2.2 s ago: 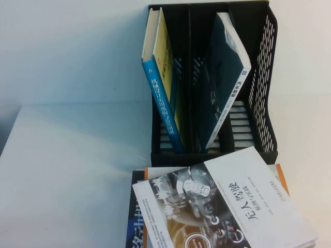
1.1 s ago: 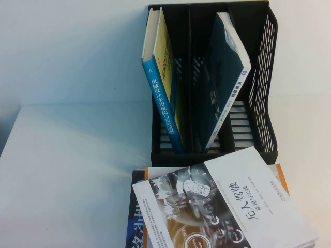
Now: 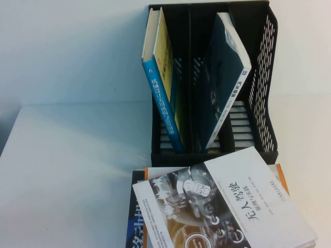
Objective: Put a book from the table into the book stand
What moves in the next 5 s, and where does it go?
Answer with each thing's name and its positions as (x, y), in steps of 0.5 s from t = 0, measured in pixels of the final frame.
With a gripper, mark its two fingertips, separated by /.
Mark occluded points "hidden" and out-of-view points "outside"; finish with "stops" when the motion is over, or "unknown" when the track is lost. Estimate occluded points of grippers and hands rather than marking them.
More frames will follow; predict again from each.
white book with car dashboard cover: (217, 211) (217, 211) (217, 211) (217, 211) (217, 211) (217, 211) (209, 212) (175, 216) (175, 213) (155, 188) (126, 135)
left gripper: outside outside outside (27, 210)/(20, 177) (67, 211)/(59, 200) (108, 199)/(104, 197) (98, 194)/(93, 202) (115, 217)/(99, 233) (122, 219)/(113, 226) (110, 187)/(103, 191) (85, 125)/(78, 130)
right gripper: outside outside outside outside outside (320, 186)/(323, 194) (279, 203)/(284, 212) (250, 221)/(255, 232) (250, 217)/(255, 227) (270, 198)/(280, 215) (290, 193)/(304, 213)

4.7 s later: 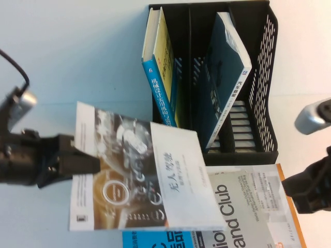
white book with car dashboard cover: (142, 173) (116, 110) (219, 78) (257, 79) (213, 69) (232, 49) (247, 75) (258, 87) (261, 88) stops
dark blue book with white spine: (222, 82) (222, 82) hidden (220, 83) (198, 83) (201, 83) stops
left gripper: (99, 165)/(93, 169) (76, 99)/(68, 104) (178, 40)/(169, 45) (245, 38)/(234, 40) (197, 26)/(187, 26) (213, 0)/(199, 0) (229, 0)/(199, 2) (228, 0)/(198, 7) (219, 77)/(201, 63) (172, 148)/(160, 126) (98, 180)/(88, 173)
right gripper: (284, 186)/(297, 208) (294, 197)/(309, 217) (328, 224)/(330, 231) outside outside outside outside outside outside outside outside

